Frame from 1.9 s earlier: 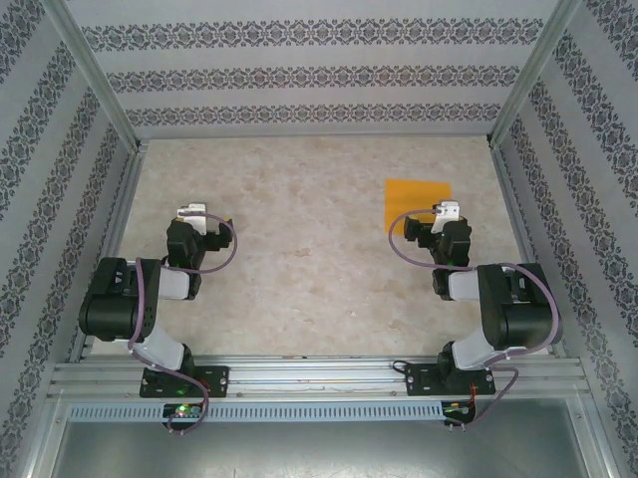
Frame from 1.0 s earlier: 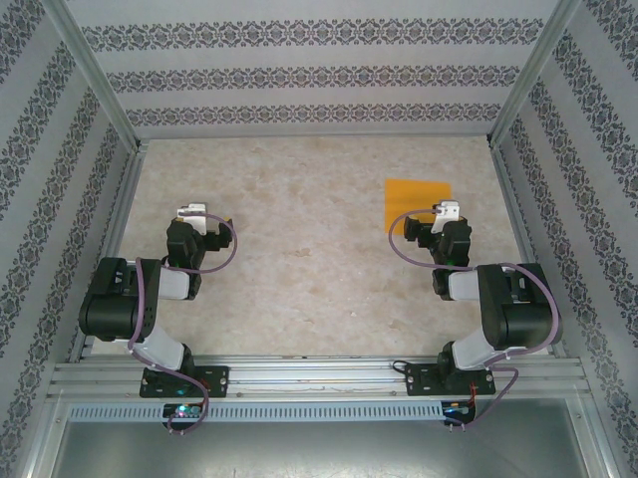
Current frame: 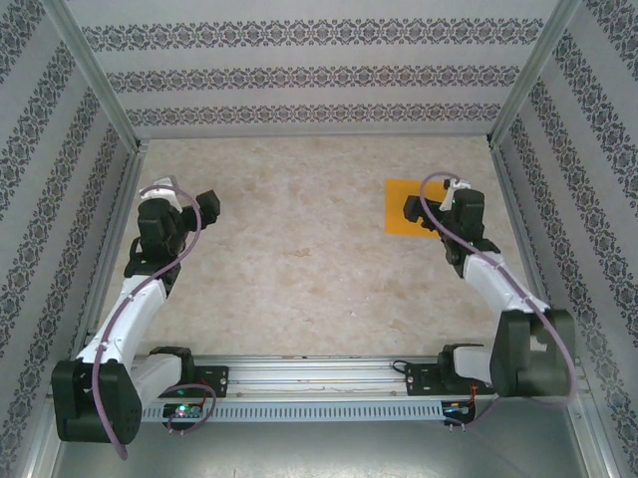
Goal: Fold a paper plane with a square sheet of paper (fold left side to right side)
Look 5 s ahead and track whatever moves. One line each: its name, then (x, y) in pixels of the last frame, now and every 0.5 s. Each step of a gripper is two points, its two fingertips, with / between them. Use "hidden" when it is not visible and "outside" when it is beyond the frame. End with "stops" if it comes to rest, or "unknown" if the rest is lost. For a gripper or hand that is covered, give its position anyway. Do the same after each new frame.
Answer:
orange square paper sheet: (419, 207) (419, 207) (416, 212) (400, 231) (380, 243) (360, 255) (352, 260) (352, 260) (347, 258) (342, 256) (338, 242)
robot's left gripper: (175, 203)/(209, 194) (202, 232)/(228, 216) (204, 237)/(230, 221) (205, 237)/(231, 220) (206, 238)/(232, 221) (252, 246)/(269, 237) (314, 267)/(320, 264) (317, 273)/(322, 271) (318, 272)/(324, 270) (318, 272)/(326, 269) (297, 237)/(312, 231)
robot's right gripper: (412, 200)/(444, 208) (392, 192)/(415, 208) (387, 194)/(410, 210) (366, 219)/(390, 235) (325, 241)/(350, 258) (331, 226)/(360, 240) (360, 239)/(392, 246) (353, 246)/(385, 252) (344, 249)/(375, 253) (344, 255)/(360, 257) (347, 244)/(354, 246)

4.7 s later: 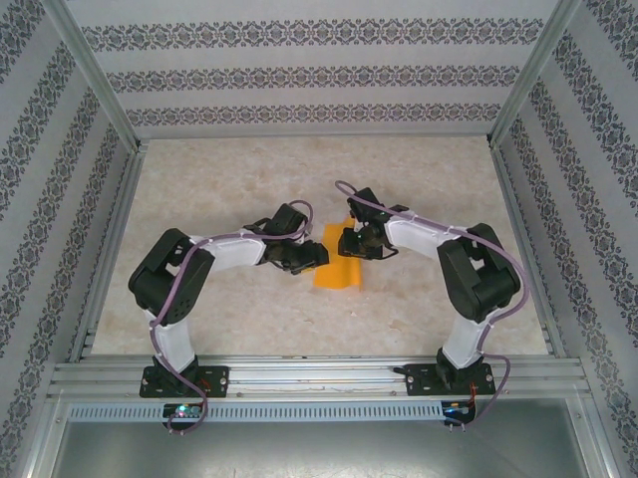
orange square paper sheet: (340, 255) (337, 233) (335, 211) (327, 197) (321, 204) (320, 234) (312, 262) (310, 262) (315, 262) (323, 261) (323, 260)
robot's left gripper: (314, 267)/(326, 263) (279, 223)/(295, 213) (288, 198)/(295, 194) (304, 192)/(305, 189) (307, 195)/(308, 195) (299, 241)/(299, 241) (290, 257)/(291, 257) (288, 260)/(294, 257) (297, 246)/(309, 240) (313, 255)/(324, 250) (319, 249)/(325, 246)
robot's right gripper: (344, 252)/(355, 254) (350, 233)/(355, 235) (348, 201)/(350, 202) (325, 197)/(326, 196) (329, 195)/(336, 195) (354, 217)/(369, 222) (350, 258)/(350, 258) (343, 265)/(343, 265) stops

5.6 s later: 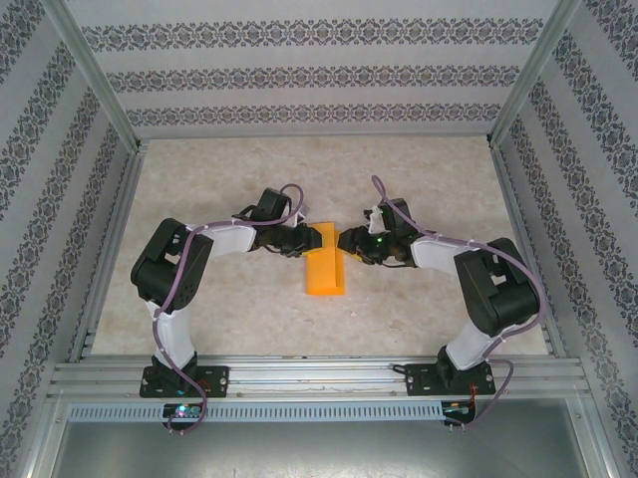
robot's left gripper: (319, 250)/(324, 247) (320, 251)/(326, 248) (310, 245)/(322, 241) (306, 259)/(322, 257) (312, 263)/(324, 261) stops
robot's right gripper: (336, 246)/(346, 252) (331, 253)/(335, 256) (334, 255)/(334, 255) (338, 258)/(338, 258) (339, 258)/(340, 258) (349, 247)/(357, 251) (362, 247)/(370, 252) (362, 247)/(370, 252) (361, 247)/(370, 252) (361, 247)/(369, 252) (341, 257)/(341, 257)

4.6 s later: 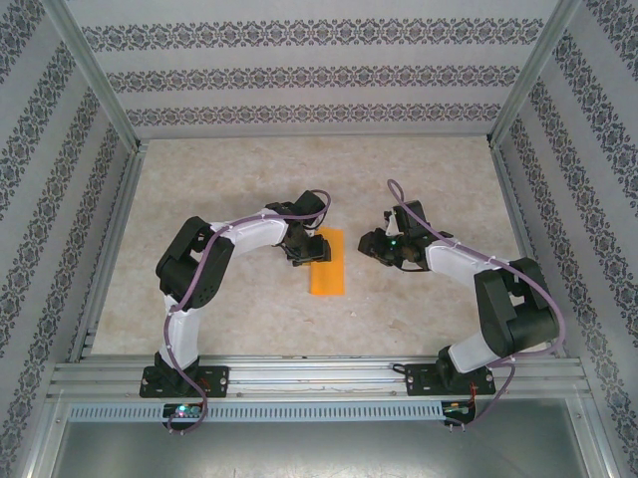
robot's left gripper: (311, 265)/(325, 263) (311, 265)/(325, 263) (311, 265)/(325, 263) (304, 254)/(323, 252) (327, 260)/(333, 260) (318, 271)/(323, 271) (311, 273)/(314, 273) (306, 267)/(307, 267) (322, 269)/(322, 269) stops
robot's right gripper: (360, 248)/(368, 253) (337, 257)/(338, 257) (339, 264)/(339, 264) (339, 265)/(339, 265) (339, 265)/(339, 265) (340, 265)/(340, 265) (340, 265)/(340, 265) (340, 265)/(340, 265) (340, 265)/(340, 265) (340, 264)/(340, 264) (335, 257)/(335, 257)

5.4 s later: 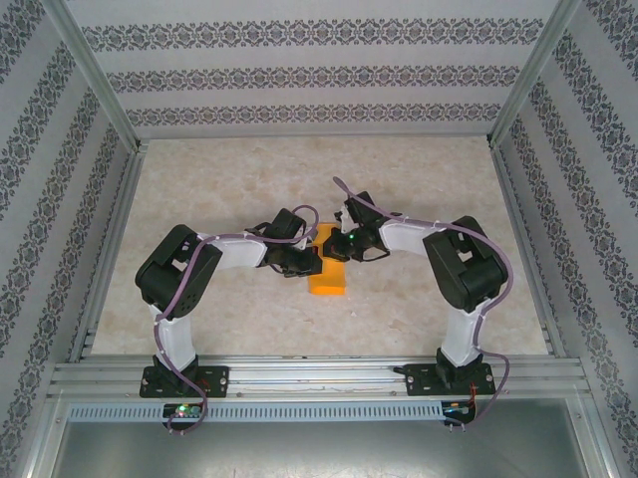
robot's left gripper: (321, 273)/(321, 272) (320, 274)/(321, 273) (312, 285)/(312, 285) (305, 299)/(305, 299) (302, 286)/(303, 286) (318, 274)/(318, 274) (316, 278)/(317, 277) (316, 281)/(316, 281) (317, 280)/(318, 280) (321, 267)/(321, 267) (317, 268)/(318, 268)
robot's right gripper: (324, 255)/(324, 255) (326, 258)/(326, 258) (326, 261)/(326, 261) (325, 261)/(326, 261) (325, 257)/(325, 257) (325, 257)/(325, 257) (322, 247)/(325, 248) (329, 276)/(329, 276) (327, 286)/(327, 286) stops

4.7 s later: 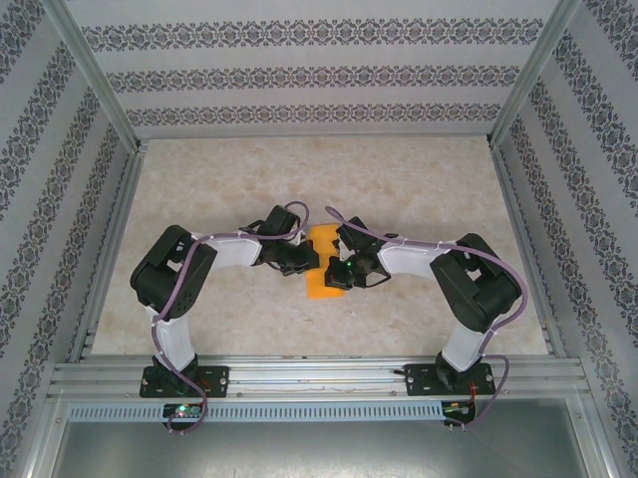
robot's left gripper: (319, 267)/(319, 267) (317, 268)/(317, 268) (312, 263)/(312, 263) (306, 255)/(306, 255) (296, 246)/(296, 246) (313, 249)/(314, 249) (314, 247)/(314, 247) (309, 230)/(309, 230) (304, 223)/(304, 223) (307, 237)/(307, 237) (313, 260)/(313, 260)

